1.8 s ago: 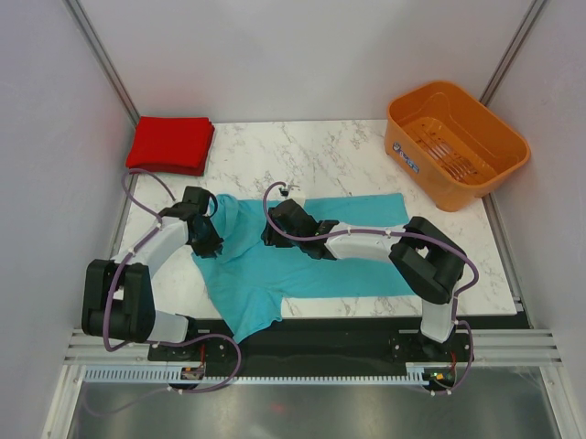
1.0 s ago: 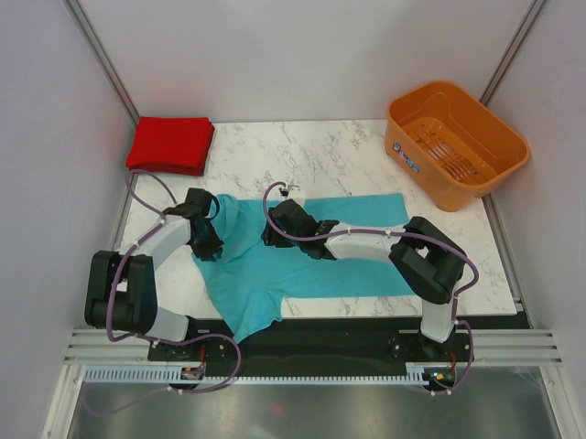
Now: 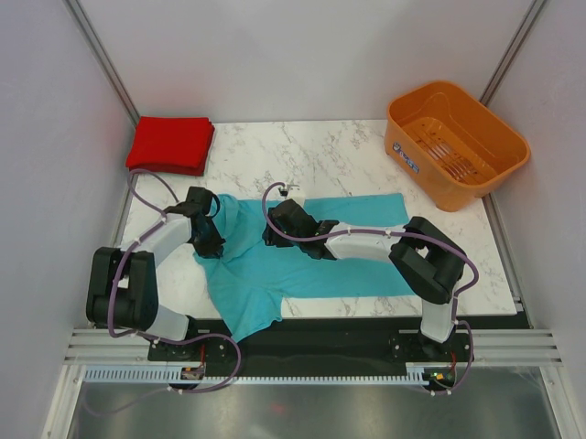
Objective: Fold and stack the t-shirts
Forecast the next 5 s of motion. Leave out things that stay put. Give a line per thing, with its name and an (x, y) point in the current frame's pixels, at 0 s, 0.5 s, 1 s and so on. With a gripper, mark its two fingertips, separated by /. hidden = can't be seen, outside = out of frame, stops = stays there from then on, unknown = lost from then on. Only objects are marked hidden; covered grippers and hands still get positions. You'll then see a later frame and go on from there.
robot's left gripper: (219, 255)/(220, 255) (222, 253)/(222, 253) (233, 193)/(233, 193) (245, 174)/(245, 174) (245, 174)/(245, 174) (246, 175)/(246, 175) (244, 175)/(244, 175) (243, 175)/(243, 175) (243, 175)/(243, 175) (243, 175)/(243, 175) (228, 185)/(228, 185)
robot's right gripper: (264, 236)/(275, 236) (264, 236)/(276, 236) (262, 238)/(275, 233) (252, 228)/(261, 221) (248, 226)/(257, 218) (246, 227)/(252, 220) (250, 227)/(256, 221) (250, 228)/(256, 220) (248, 224)/(254, 216) (254, 220)/(254, 220) (257, 218)/(257, 218)

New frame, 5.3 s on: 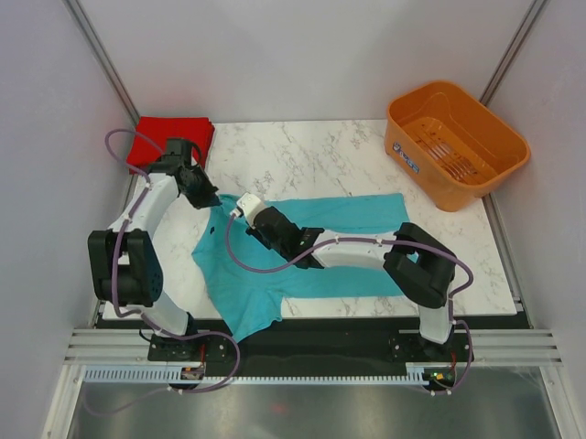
robot's left gripper: (220, 202)/(220, 202) (221, 245)/(221, 245) (218, 213)/(230, 206) (235, 210)/(249, 208) (226, 201)/(229, 200) (213, 220)/(213, 219) (210, 202)/(220, 194) (226, 200)/(235, 197) (211, 194)/(211, 194) (207, 197)/(211, 195) (231, 195)/(237, 192)
robot's right gripper: (262, 226)/(262, 226) (265, 247)/(265, 247) (271, 243)/(275, 238) (293, 221)/(299, 218) (325, 214)/(330, 213) (343, 213)/(348, 213) (347, 211)/(351, 212) (347, 211)/(352, 211) (351, 210)/(353, 210) (350, 210)/(354, 210) (346, 204)/(351, 204)

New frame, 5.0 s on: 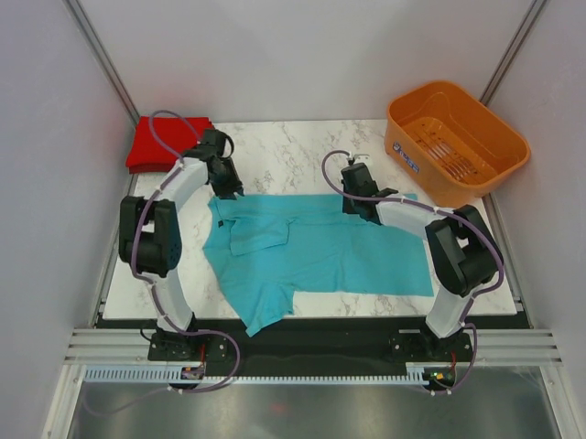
teal t-shirt: (307, 250) (303, 247) (298, 245) stops
robot's left gripper: (235, 198)/(241, 195) (229, 205)/(235, 202) (226, 201)/(234, 197) (211, 196)/(223, 189) (213, 244)/(222, 237) (218, 239)/(223, 235) (223, 235)/(223, 235) (221, 229)/(221, 229) (224, 246)/(224, 246) (226, 251)/(226, 251) (222, 256)/(222, 256)
robot's right gripper: (347, 205)/(352, 205) (378, 200)/(383, 201) (382, 191)/(386, 192) (355, 174)/(362, 175) (285, 221)/(296, 223) (270, 227)/(279, 228) (270, 230)/(270, 230) (273, 224)/(273, 224) (274, 224)/(274, 224) (274, 227)/(274, 227) (280, 232)/(280, 232)

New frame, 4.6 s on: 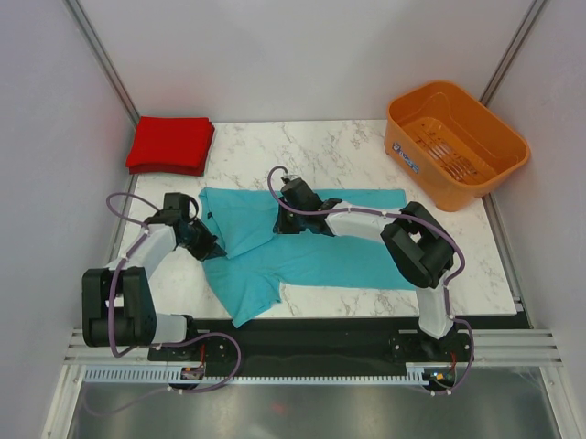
robot's left gripper: (224, 253)/(224, 253) (221, 256)/(221, 256) (217, 258)/(221, 255) (214, 207)/(218, 204) (202, 208)/(205, 206) (194, 205)/(196, 203) (190, 190)/(198, 180) (213, 237)/(219, 229) (214, 235)/(219, 226) (241, 206)/(241, 206) (246, 208)/(246, 208)
robot's right gripper: (275, 230)/(275, 230) (279, 233)/(279, 233) (279, 233)/(283, 233) (326, 204)/(329, 205) (352, 202)/(356, 202) (350, 194)/(355, 194) (348, 178)/(363, 179) (371, 214)/(399, 221) (362, 212)/(377, 215) (354, 203)/(354, 203) (356, 195)/(356, 195)

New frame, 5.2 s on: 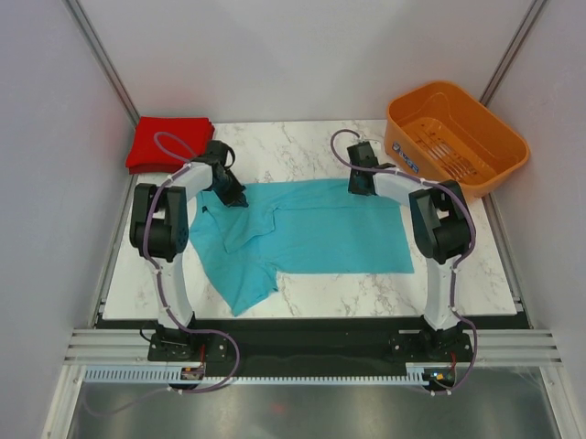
robot's left gripper: (247, 205)/(247, 205) (243, 199)/(246, 198) (223, 239)/(231, 234) (231, 298)/(238, 293) (230, 300)/(235, 294) (231, 302)/(234, 297) (233, 296)/(233, 296) (230, 283)/(230, 283) (230, 278)/(230, 278) (229, 275)/(229, 275) (226, 262)/(226, 262)
robot's right gripper: (358, 190)/(358, 190) (358, 182)/(358, 182) (363, 180)/(364, 180) (364, 190)/(366, 191) (363, 193)/(365, 193) (365, 200)/(369, 201) (378, 224)/(387, 229) (408, 251)/(417, 259) (409, 258)/(416, 265) (412, 259)/(414, 261) (414, 254)/(414, 254)

